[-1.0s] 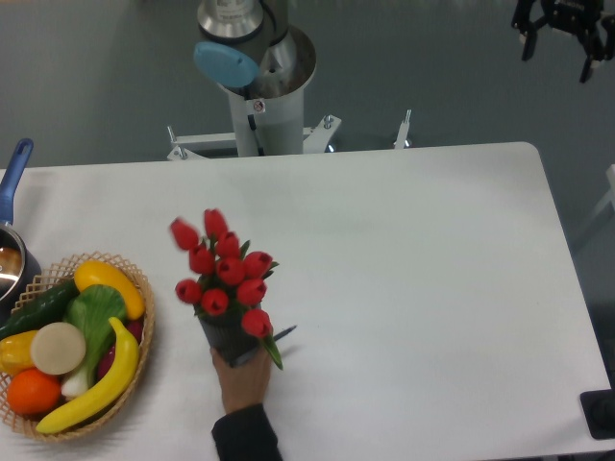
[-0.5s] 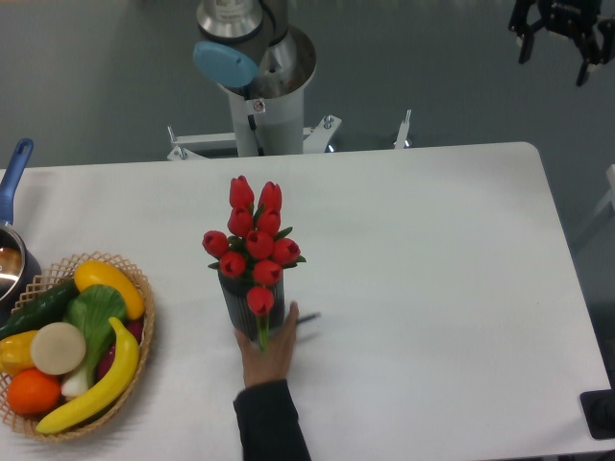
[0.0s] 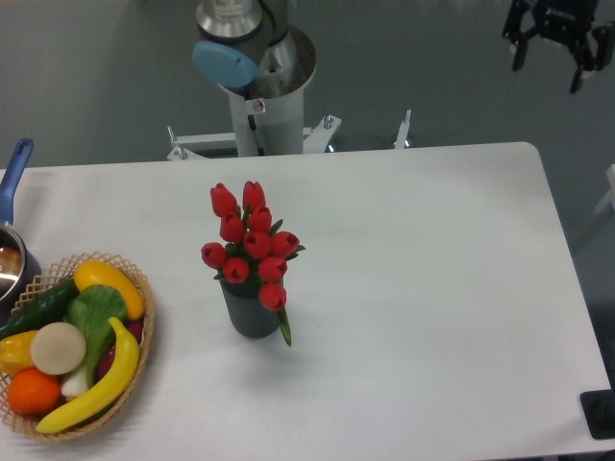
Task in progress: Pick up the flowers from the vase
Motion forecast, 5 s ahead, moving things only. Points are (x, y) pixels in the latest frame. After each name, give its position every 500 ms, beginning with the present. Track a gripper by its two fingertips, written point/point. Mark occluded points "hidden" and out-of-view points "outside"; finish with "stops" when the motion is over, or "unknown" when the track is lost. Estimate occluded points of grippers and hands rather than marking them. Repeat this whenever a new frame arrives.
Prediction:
gripper: (576, 85)/(522, 65) (551, 112)/(492, 97) (509, 163)/(448, 148) (455, 212)/(398, 191) (386, 255)/(335, 223) (337, 276)/(295, 238) (302, 278)/(264, 238) (284, 279)/(247, 237) (268, 282)/(231, 238) (259, 285)/(228, 246) (254, 281)/(233, 255)

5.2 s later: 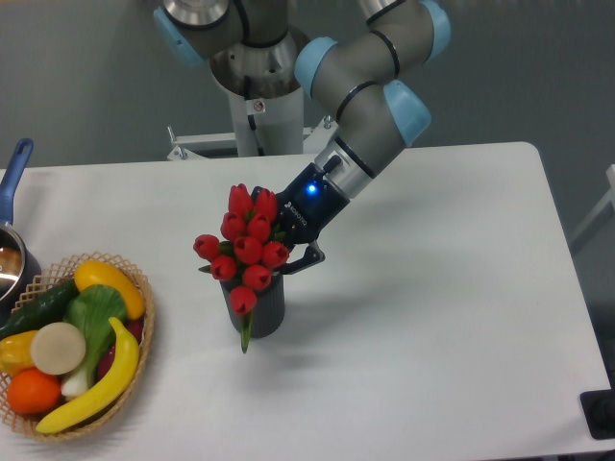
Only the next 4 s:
red tulip bouquet: (245, 257) (248, 251) (252, 238) (256, 218) (254, 190) (287, 155) (417, 132) (549, 120) (598, 120)
gripper: (254, 280)/(235, 257) (255, 276)/(235, 253) (261, 269)/(238, 245) (262, 250)/(236, 226) (262, 227)/(233, 203) (265, 199)/(233, 175) (412, 166)/(372, 149) (566, 157)/(525, 147) outside/(580, 145)

